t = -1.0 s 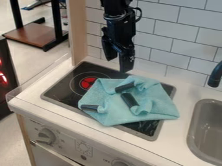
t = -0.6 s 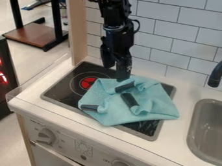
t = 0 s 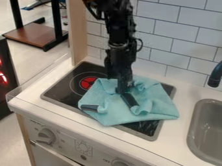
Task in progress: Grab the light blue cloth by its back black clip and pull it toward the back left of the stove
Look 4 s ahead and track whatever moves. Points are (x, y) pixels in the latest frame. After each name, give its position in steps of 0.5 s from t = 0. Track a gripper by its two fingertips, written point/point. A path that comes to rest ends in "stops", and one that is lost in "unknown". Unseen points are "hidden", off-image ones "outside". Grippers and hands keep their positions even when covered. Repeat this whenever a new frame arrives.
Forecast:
light blue cloth with black clips: (129, 100) (129, 100) (129, 100) (129, 100) (129, 98) (125, 92) (123, 92) (121, 91) (119, 90)
black robot gripper: (111, 82)/(124, 93) (119, 82)/(131, 96) (121, 82)/(135, 92) (126, 85)/(130, 89) (125, 75)/(129, 79) (114, 64)/(118, 67) (108, 61)/(117, 66) (103, 59)/(115, 65) (97, 56)/(113, 65)

